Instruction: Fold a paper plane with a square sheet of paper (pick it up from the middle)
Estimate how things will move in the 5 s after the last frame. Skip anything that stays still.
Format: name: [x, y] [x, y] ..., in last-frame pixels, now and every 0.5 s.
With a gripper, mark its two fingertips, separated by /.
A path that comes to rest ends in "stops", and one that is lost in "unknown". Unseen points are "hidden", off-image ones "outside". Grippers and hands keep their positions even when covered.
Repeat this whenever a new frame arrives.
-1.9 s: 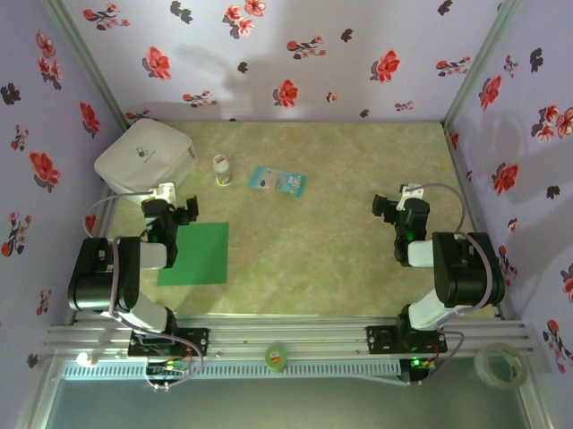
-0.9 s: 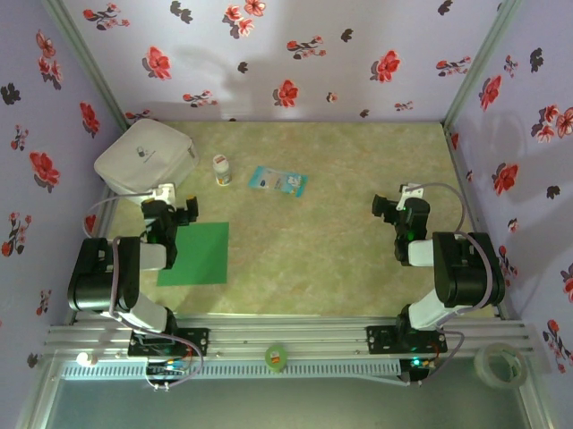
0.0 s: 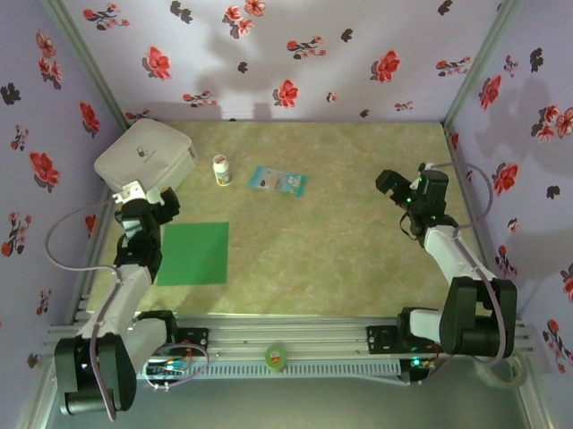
green sheet of paper: [193, 253] [193, 253] [193, 253] [206, 251] [254, 243] [266, 240] stops
robot's left gripper: [132, 205]/[164, 191] [160, 238]/[188, 222] [183, 247]/[212, 235] [196, 254]/[225, 244] [256, 239]/[285, 231] [252, 220]/[283, 220] [253, 229]/[281, 231] [253, 233]/[281, 236] [253, 234]/[281, 238] [253, 235]/[281, 238] [257, 235]/[281, 238]
robot's right gripper: [384, 177]/[406, 192] [340, 192]/[357, 209] [332, 196]/[350, 213] [332, 197]/[350, 214] [333, 202]/[352, 219] [336, 205]/[356, 222] [331, 207]/[351, 224] [327, 210]/[347, 226] stops

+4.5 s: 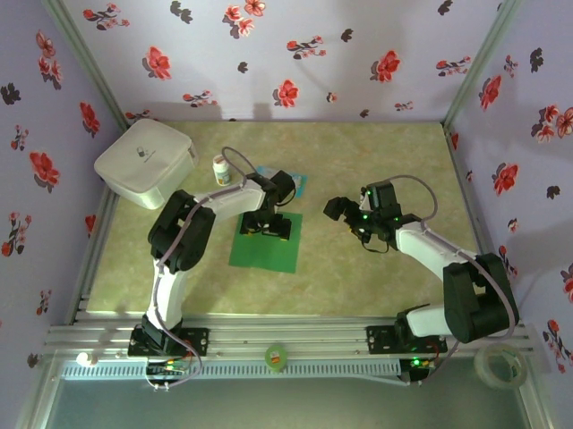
green sheet of paper: [267, 240] [269, 239] [274, 235] [281, 227] [306, 225] [309, 229] [305, 234] [298, 236] stops
robot's left gripper: [253, 235]/[281, 238] [257, 235]/[281, 238] [266, 231]/[279, 232] [273, 222]/[284, 223] [302, 220]/[310, 217] [306, 230]/[313, 226] [293, 235]/[306, 230] [283, 235]/[299, 231] [278, 234]/[293, 231] stops
robot's right gripper: [327, 211]/[347, 227] [327, 211]/[348, 227] [331, 212]/[352, 228] [338, 206]/[360, 223] [348, 202]/[370, 219] [338, 204]/[358, 221] [333, 204]/[351, 221] [331, 206]/[347, 223] [325, 210]/[340, 226] stops

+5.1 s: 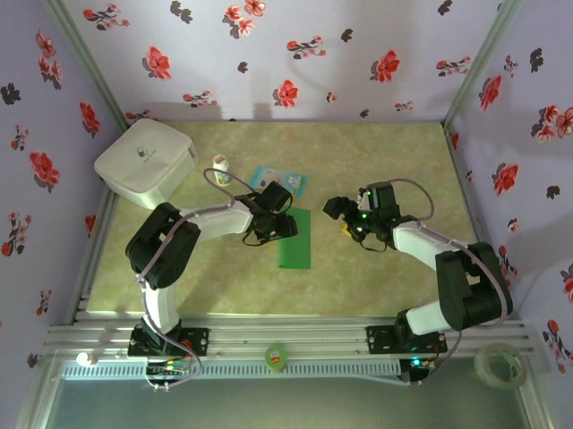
robot's right gripper: [324, 211]/[340, 226] [324, 211]/[340, 227] [324, 211]/[340, 227] [324, 211]/[340, 227] [324, 211]/[340, 227] [324, 211]/[340, 227] [323, 221]/[335, 232] [322, 222]/[335, 233] [322, 222]/[335, 233] [321, 232]/[321, 232] [308, 235]/[308, 235]

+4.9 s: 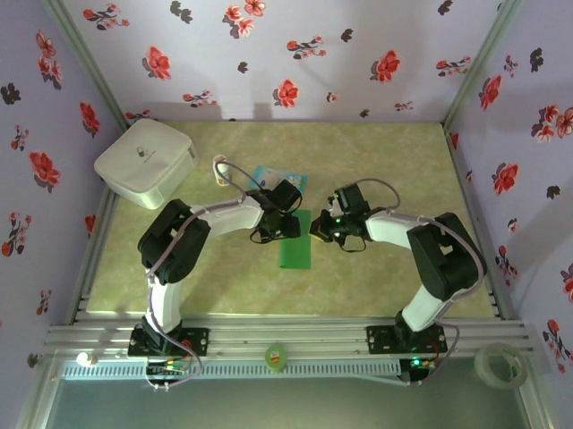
robot's left gripper: [274, 236]/[293, 233] [274, 236]/[293, 234] [274, 237]/[293, 234] [275, 236]/[293, 233] [285, 218]/[292, 216] [300, 225]/[300, 225] [297, 232]/[297, 232] [290, 239]/[290, 239] [298, 242]/[298, 242] [291, 250]/[292, 250] [298, 247]/[298, 247]

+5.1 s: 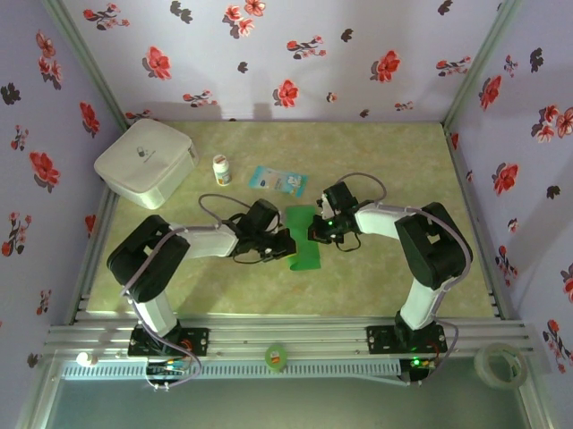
robot's left gripper: [296, 251]/[297, 251] [292, 259]/[292, 259] [296, 261]/[296, 261] [296, 271]/[296, 271] [294, 252]/[295, 252] [299, 227]/[299, 227] [298, 233]/[299, 233] [297, 224]/[297, 224] [294, 225]/[294, 225] [298, 218]/[298, 217] [293, 221]/[294, 221]

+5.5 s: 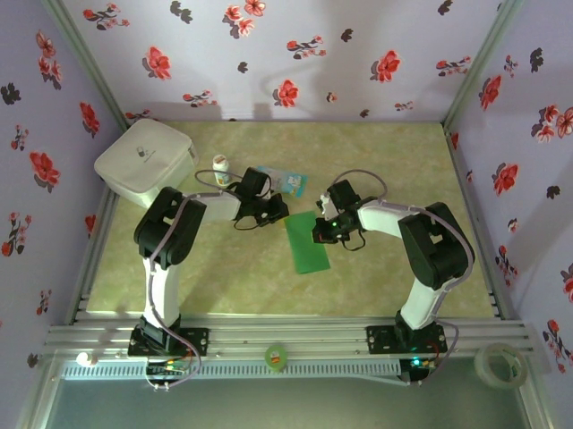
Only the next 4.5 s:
robot's left gripper: [287, 214]/[287, 214] [285, 213]/[285, 212] [280, 204]/[282, 203] [302, 248]/[303, 248] [303, 265]/[305, 264] [294, 271]/[296, 271] [290, 217]/[292, 216] [299, 220]/[301, 219] stops
robot's right gripper: [316, 240]/[316, 240] [316, 240]/[316, 240] [316, 240]/[316, 240] [316, 240]/[316, 240] [316, 241]/[317, 241] [316, 240]/[317, 240] [316, 239]/[320, 240] [329, 252]/[337, 257] [324, 254]/[333, 261] [318, 254]/[326, 262]

